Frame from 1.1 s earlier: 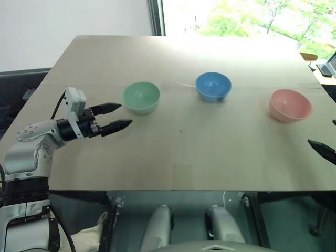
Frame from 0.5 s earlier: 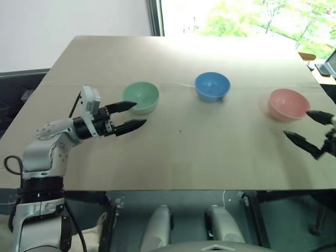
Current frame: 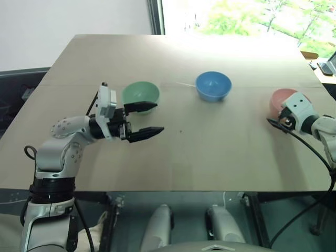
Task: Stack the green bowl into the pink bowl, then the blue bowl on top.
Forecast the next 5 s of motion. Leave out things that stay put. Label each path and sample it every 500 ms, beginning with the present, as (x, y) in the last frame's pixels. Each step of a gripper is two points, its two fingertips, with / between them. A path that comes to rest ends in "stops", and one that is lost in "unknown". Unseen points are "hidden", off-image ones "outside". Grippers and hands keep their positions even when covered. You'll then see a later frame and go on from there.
pink bowl: (290, 106) (282, 103) (216, 122) (216, 122) (216, 122) (216, 122) (217, 122) (220, 122) (219, 122) (215, 122) (215, 122)
green bowl: (141, 98) (141, 98) (141, 98) (140, 97) (140, 96) (140, 96) (146, 93) (183, 89) (228, 108) (216, 119) (215, 119)
left gripper: (158, 104)/(164, 128) (154, 109)/(162, 132) (158, 107)/(165, 131) (145, 104)/(155, 124) (128, 100)/(141, 114) (143, 98)/(151, 115) (153, 100)/(157, 106) (185, 103)/(189, 109) (221, 121)/(221, 129) (220, 108)/(213, 127) (184, 101)/(186, 119)
right gripper: (284, 108)/(267, 119) (270, 111)/(261, 116) (208, 135)/(204, 142) (204, 111)/(197, 126) (199, 80)/(190, 100) (206, 95)/(197, 117) (222, 96)/(211, 116) (250, 109)/(235, 125) (281, 130)/(261, 144) (297, 138)/(274, 153) (259, 112)/(247, 126)

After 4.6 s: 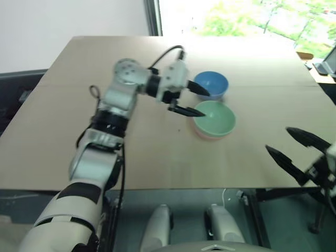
pink bowl: (215, 122) (215, 122) (215, 122) (214, 121) (212, 120) (209, 120) (207, 120) (207, 120) (207, 120) (209, 120) (211, 120)
green bowl: (214, 119) (215, 119) (216, 119) (214, 117) (213, 117) (210, 116) (208, 115) (208, 116) (207, 117) (209, 117) (211, 118)
blue bowl: (211, 86) (212, 85) (213, 85) (213, 80) (211, 79) (205, 79) (204, 78) (206, 75) (207, 72) (221, 80) (217, 107)
left gripper: (210, 96)/(206, 115) (178, 102)/(181, 119) (146, 108)/(155, 124) (149, 112)/(156, 128) (153, 113)/(159, 130) (150, 118)/(156, 134) (143, 121)/(151, 138) (139, 122)/(148, 138) (134, 122)/(145, 138) (140, 117)/(149, 134) (146, 112)/(153, 129)
right gripper: (286, 128)/(265, 145) (252, 108)/(242, 122) (218, 88)/(219, 98) (219, 84)/(219, 88) (222, 77)/(220, 88) (219, 80)/(218, 95) (214, 85)/(214, 97) (211, 87)/(211, 95) (208, 90)/(208, 93) (226, 99)/(224, 105) (225, 105)/(222, 123)

